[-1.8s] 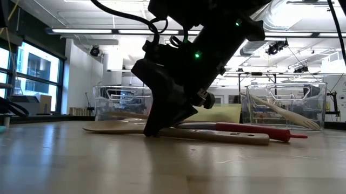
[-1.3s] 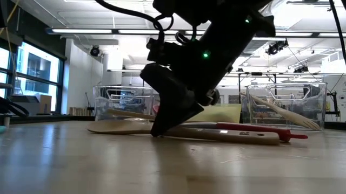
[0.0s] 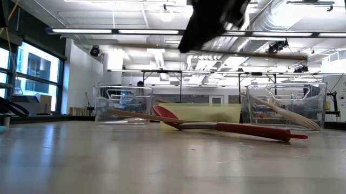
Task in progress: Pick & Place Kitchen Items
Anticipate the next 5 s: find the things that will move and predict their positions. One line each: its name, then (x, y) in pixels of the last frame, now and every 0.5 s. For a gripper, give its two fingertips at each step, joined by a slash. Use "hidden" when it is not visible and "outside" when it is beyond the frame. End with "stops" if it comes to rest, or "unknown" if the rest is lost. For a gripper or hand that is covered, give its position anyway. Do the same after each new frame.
wooden spoon: (215, 52) (244, 51) (272, 52) (279, 73) (280, 94) (280, 105) (277, 106) stops
robot's left gripper: (4, 30)/outside (36, 25)/(1, 28) (76, 31)/(50, 40) (93, 39)/(73, 49) (93, 40)/(74, 50) (93, 40)/(74, 50) (96, 40)/(77, 50) (122, 33)/(108, 45) (136, 77)/(127, 73) (146, 80)/(140, 74) (145, 96)/(140, 93)
robot's right gripper: (180, 48)/(183, 48) (233, 17)/(236, 17) (257, 47)/(261, 47) (264, 65)/(267, 65) (262, 91)/(265, 91) (263, 102)/(269, 102) (247, 96)/(264, 97) (235, 43)/(246, 54) outside/(247, 15) outside/(259, 9) outside/(263, 14)

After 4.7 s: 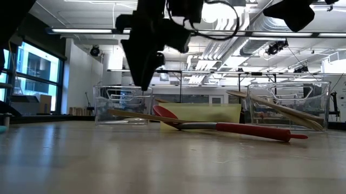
wooden fork: (169, 118) (169, 118) (169, 118) (169, 118) (171, 119) (176, 121) (178, 121) (178, 121) (178, 121) (179, 120) (181, 118)
robot's left gripper: (145, 88)/(139, 84) (144, 99)/(139, 96) (143, 110)/(139, 107) (144, 118)/(139, 117) (143, 121)/(140, 121) (134, 133)/(132, 134) (136, 131)/(134, 133) (136, 131)/(135, 133) (137, 131)/(135, 133) (139, 132)/(137, 134) (142, 133)/(140, 134)
robot's right gripper: outside/(262, 11) outside/(263, 14) outside/(263, 14) outside/(263, 14) outside/(264, 14) outside/(265, 14) outside/(262, 15) (271, 50)/(277, 81) (250, 89)/(265, 116) (232, 95)/(249, 118) (224, 108)/(237, 124)

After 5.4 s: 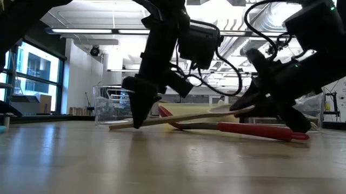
wooden fork: (182, 117) (177, 109) (187, 87) (234, 30) (246, 21) (251, 14) hidden hidden hidden (248, 31) (251, 27)
robot's left gripper: (140, 132)/(138, 134) (139, 118)/(135, 123) (176, 40)/(174, 41) outside outside outside outside outside outside outside outside
robot's right gripper: (228, 115)/(231, 118) (222, 107)/(222, 107) (223, 80)/(223, 80) (258, 18)/(258, 18) (269, 17)/(269, 17) (269, 15)/(269, 15) outside outside outside (266, 15)/(266, 15) (272, 7)/(272, 7)

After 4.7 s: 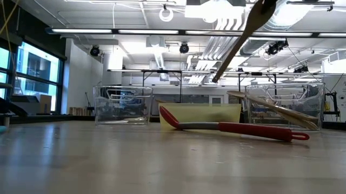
wooden spoon: (272, 106) (272, 106) (272, 106) (272, 106) (272, 106) (272, 106) (269, 106) (260, 105) (258, 105) (257, 106) (253, 106)
wooden fork: (247, 34) (253, 22) (276, 28) (288, 35) (298, 40) (302, 54) (303, 75) (287, 85) (279, 81) (271, 82) (263, 86)
clear plastic bin: (284, 106) (284, 106) (284, 106) (284, 106) (284, 106) (283, 106) (279, 106) (261, 106) (259, 106) (259, 106) (254, 107)
yellow plastic container: (200, 116) (200, 116) (200, 116) (200, 116) (200, 116) (200, 116) (200, 116) (192, 115) (190, 115) (190, 115) (180, 115)
clear plastic bin: (123, 105) (123, 105) (123, 105) (123, 105) (123, 105) (123, 105) (123, 105) (123, 105) (122, 105) (122, 105) (111, 105)
pale wooden fork: (280, 112) (280, 112) (280, 112) (280, 112) (280, 112) (279, 112) (276, 112) (261, 110) (258, 110) (258, 110) (251, 109)
robot's right gripper: (265, 15)/(265, 15) outside (305, 5)/(305, 5) outside (332, 18)/(332, 18) (339, 28)/(339, 28) (341, 50)/(341, 51) (326, 67)/(326, 67) (308, 61)/(308, 61) (301, 62)/(301, 62) (289, 69)/(289, 69)

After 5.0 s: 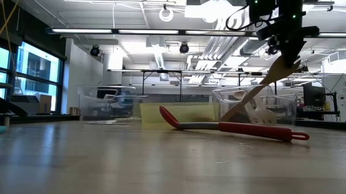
wooden spoon: (253, 106) (241, 107) (235, 108) stops
wooden fork: (263, 86) (247, 93) (241, 98) (241, 98) (241, 98) (241, 98) (241, 98) (242, 100) stops
clear plastic bin: (254, 107) (241, 107) (235, 107) stops
yellow plastic container: (180, 115) (158, 115) stops
clear plastic bin: (111, 105) (90, 105) stops
pale wooden fork: (251, 109) (234, 109) (228, 109) stops
robot's right gripper: (289, 69)/(289, 69) (277, 81)/(277, 81) (270, 88)/(270, 88) (268, 88)/(267, 88) (261, 88)/(262, 88) (254, 88)/(255, 86) (248, 87)/(249, 85) (238, 84)/(238, 82) (240, 33)/(233, 50) (238, 80)/(234, 83) (220, 132)/(222, 128)

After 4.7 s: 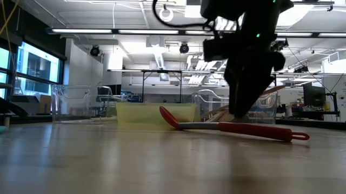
red slotted spoon: (232, 127) (233, 127) (234, 126) (243, 59) (246, 65) (247, 90) (247, 95) stops
robot's right gripper: (232, 112)/(229, 110) (225, 149)/(228, 144) (228, 146)/(229, 145) (246, 70)/(246, 71) (245, 54)/(246, 54) (252, 91)/(252, 91) (251, 93)/(250, 91) (260, 64)/(257, 62) (276, 10)/(265, 31) outside/(283, 6) outside

